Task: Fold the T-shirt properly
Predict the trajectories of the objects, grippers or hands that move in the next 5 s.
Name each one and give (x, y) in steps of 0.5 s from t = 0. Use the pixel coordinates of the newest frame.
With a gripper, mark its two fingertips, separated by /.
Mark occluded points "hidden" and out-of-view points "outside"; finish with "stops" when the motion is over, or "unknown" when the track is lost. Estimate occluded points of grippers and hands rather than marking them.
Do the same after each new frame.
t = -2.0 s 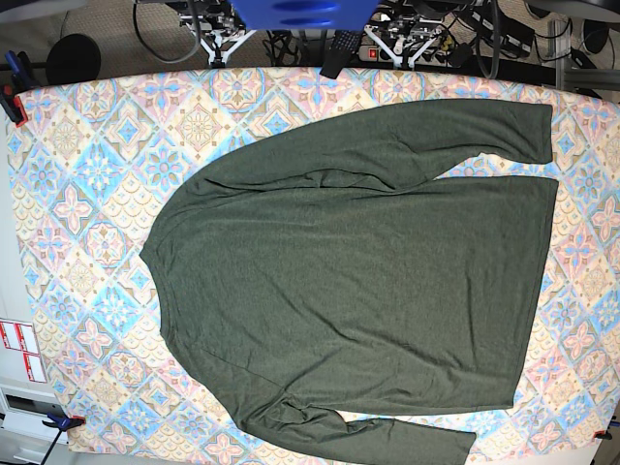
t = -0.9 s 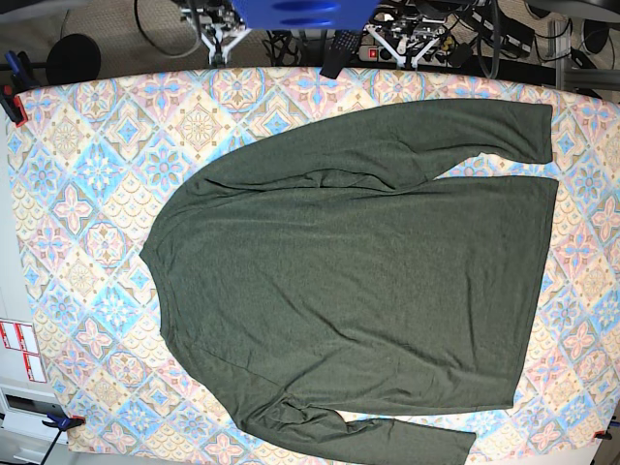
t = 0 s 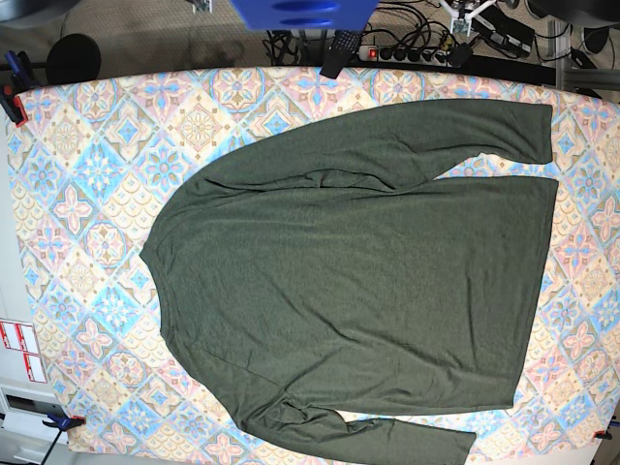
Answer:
robot's left gripper: (454, 4)/(453, 4) (469, 16)/(468, 16) (499, 57)/(495, 56) (529, 103)/(515, 109) (543, 103)/(534, 112) (543, 98)/(535, 109) (528, 102)/(519, 112) (508, 113)/(506, 116) (521, 116)/(520, 116) stops
robot's right gripper: outside outside (157, 29)/(155, 29) (209, 52)/(207, 52) (214, 65)/(213, 65) (214, 73)/(213, 73) (214, 74)/(213, 74) (214, 75)/(213, 75) (224, 91)/(223, 91) (257, 123)/(240, 125) (228, 175)/(212, 176)

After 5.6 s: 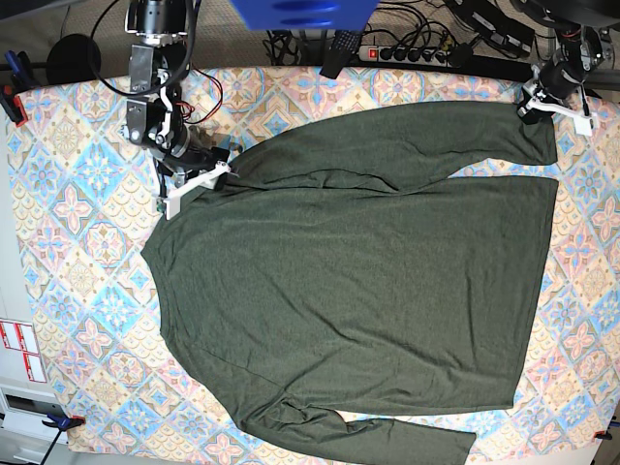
dark green long-sleeved T-shirt: (360, 279) (360, 279) (349, 275) (339, 279) (338, 289) stops
robot's left gripper: (519, 117)/(519, 117) (519, 117)/(519, 117) (525, 122)/(525, 122) (523, 146)/(523, 146) (530, 214)/(529, 214) (505, 230)/(505, 230) (507, 211)/(501, 213) (509, 178)/(488, 184) (520, 162)/(500, 170) (531, 154)/(514, 166) (513, 175)/(497, 188)
robot's right gripper: (225, 172)/(206, 166) (224, 185)/(208, 179) (178, 152)/(176, 151) (166, 155)/(164, 154) (164, 205)/(162, 204) (172, 198)/(171, 197) (171, 207)/(169, 207) stops

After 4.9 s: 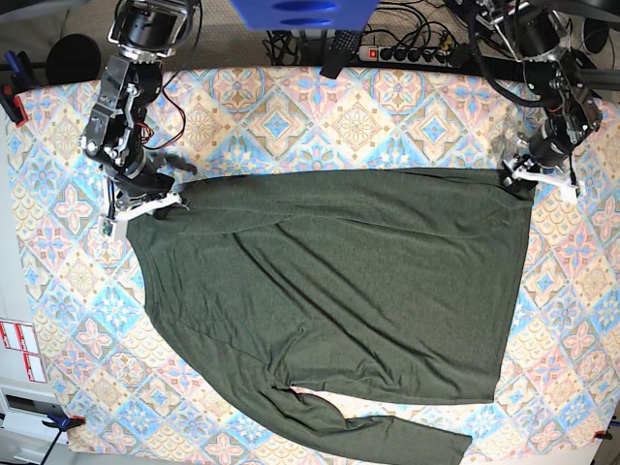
dark green long-sleeved T-shirt: (338, 289) (338, 289) (342, 274) (344, 259) (344, 278) (345, 295) stops
robot's left gripper: (517, 171)/(501, 184) (493, 189)/(492, 189) (508, 152)/(507, 153) (517, 128)/(516, 128) (528, 191)/(527, 191) (529, 245)/(528, 246) (515, 256)/(515, 257) (526, 218)/(510, 232) (521, 198)/(506, 212) (518, 194)/(504, 209) (492, 222)/(491, 223)
robot's right gripper: (172, 204)/(171, 203) (172, 203)/(170, 203) (172, 171)/(171, 170) (161, 146)/(159, 145) (162, 196)/(160, 196) (175, 231)/(173, 231) (182, 248)/(180, 247) (179, 244)/(164, 235) (179, 224)/(164, 216) stops

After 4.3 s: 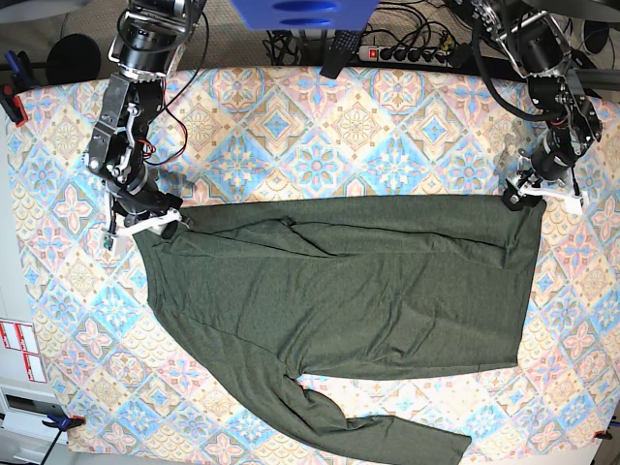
dark green long-sleeved T-shirt: (346, 295) (346, 295) (346, 295) (346, 295) (345, 288) (342, 270) (339, 251) (337, 237) (336, 229) stops
robot's left gripper: (518, 188)/(504, 202) (502, 214)/(491, 228) (493, 219)/(492, 221) (497, 214)/(496, 216) (498, 214)/(497, 215) (506, 200)/(505, 201) (514, 158)/(512, 160) (513, 136)/(511, 137) (511, 125)/(509, 126) (547, 139)/(531, 148) (553, 219)/(536, 229)
robot's right gripper: (179, 224)/(164, 216) (179, 224)/(164, 216) (168, 207)/(153, 196) (165, 214)/(153, 199) (181, 234)/(170, 218) (172, 211)/(170, 209) (143, 162)/(141, 159) (136, 130)/(134, 128) (141, 128)/(132, 120) (120, 149)/(109, 140) (137, 218)/(125, 209)

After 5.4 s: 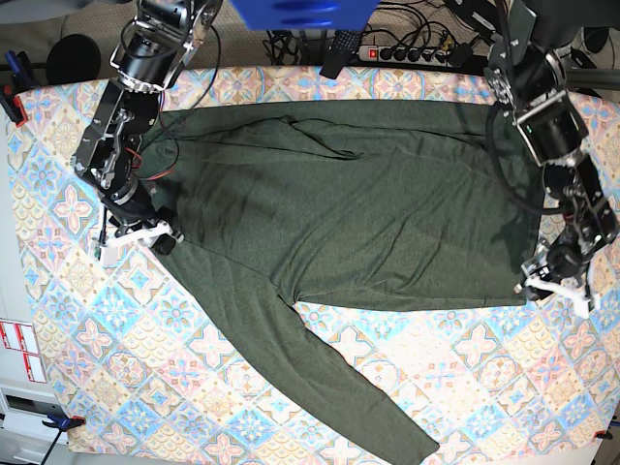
dark green long-sleeved T-shirt: (337, 227) (337, 227) (337, 227) (337, 227) (337, 227) (337, 227) (335, 222) (335, 220) (335, 219) stops
robot's left gripper: (541, 278)/(523, 288) (524, 287)/(506, 295) (545, 275)/(527, 285) (540, 255)/(522, 265) (513, 259)/(495, 269) (499, 264)/(498, 265) (517, 248)/(516, 249) (524, 247)/(523, 248) (522, 244)/(520, 244) (522, 243)/(520, 244) (528, 257)/(527, 258)
robot's right gripper: (178, 240)/(166, 232) (186, 242)/(174, 234) (187, 239)/(174, 232) (187, 234)/(174, 226) (195, 233)/(182, 227) (193, 232)/(179, 225) (186, 254)/(171, 250) (202, 258)/(180, 264) (195, 254)/(175, 262) (199, 253)/(191, 256) (168, 247)/(166, 247)

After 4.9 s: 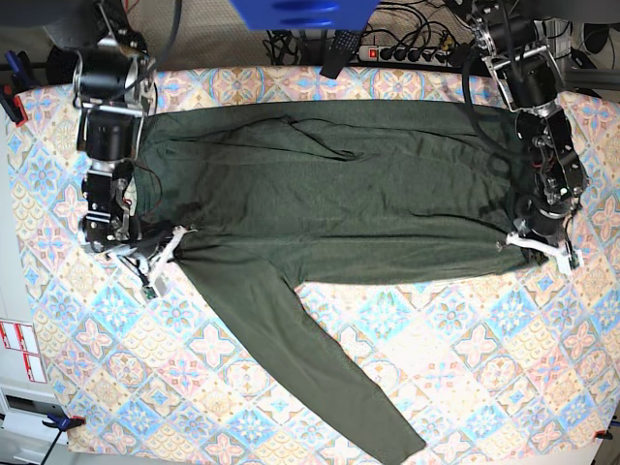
dark green long-sleeved T-shirt: (335, 216) (329, 207) (323, 199) (321, 196) (316, 190) stops
robot's left gripper: (525, 251)/(523, 252) (532, 241)/(531, 241) (531, 202)/(529, 203) (530, 192)/(529, 192) (535, 186)/(533, 187) (530, 163)/(518, 166) (556, 192)/(538, 199) (548, 196)/(531, 205) stops
robot's right gripper: (176, 244)/(175, 245) (148, 230)/(146, 231) (147, 184)/(146, 185) (149, 166)/(147, 167) (140, 160)/(138, 161) (142, 151)/(133, 155) (153, 219)/(140, 225) (205, 271)/(193, 276) (232, 256)/(221, 259) (234, 261)/(222, 264) (221, 273)/(210, 274)

